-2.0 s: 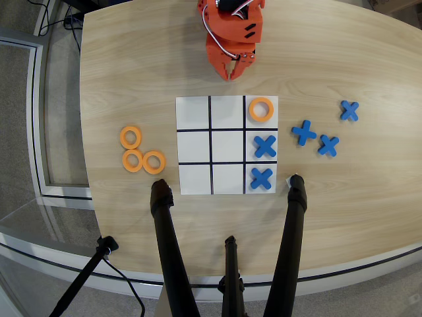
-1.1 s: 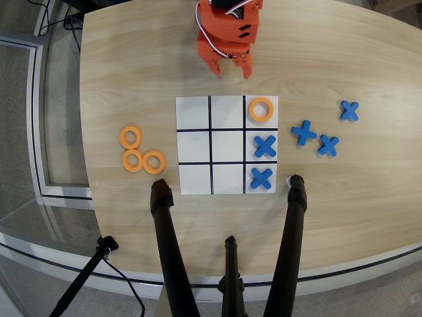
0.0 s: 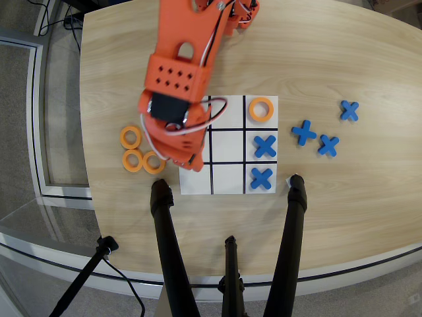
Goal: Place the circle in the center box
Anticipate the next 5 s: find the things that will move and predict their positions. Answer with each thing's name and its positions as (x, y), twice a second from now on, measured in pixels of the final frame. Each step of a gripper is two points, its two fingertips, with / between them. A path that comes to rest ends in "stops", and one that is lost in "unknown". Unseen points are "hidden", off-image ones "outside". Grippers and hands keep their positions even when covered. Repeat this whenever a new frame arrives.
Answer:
orange ring: (154, 162) hidden hidden hidden hidden hidden hidden hidden (214, 133) (218, 134) (226, 144)
gripper: (176, 157)/(197, 170) (157, 165)/(175, 179) (157, 167)/(174, 180) (159, 164)/(176, 177) (161, 161)/(173, 170) (166, 153)/(174, 159) (172, 146)/(179, 151) (175, 147)/(177, 149) (207, 151)/(209, 152) (230, 134)/(233, 134) (239, 145)/(241, 146)

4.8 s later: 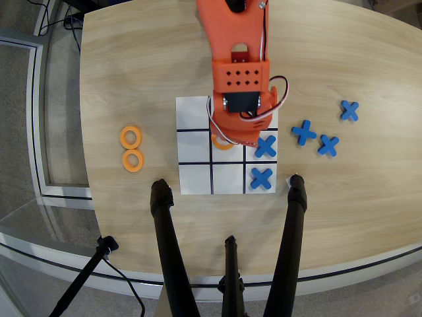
orange ring: (224, 138) (231, 152) (226, 147) stops
gripper: (233, 139)/(236, 140) (240, 154)/(243, 155) (237, 149)/(239, 150) (236, 148)/(240, 149) (232, 159)/(241, 162) (213, 137)/(224, 141) (206, 86)/(215, 88) (197, 75)/(197, 75) (171, 47)/(171, 48) (165, 14)/(165, 14) (166, 10)/(166, 10)

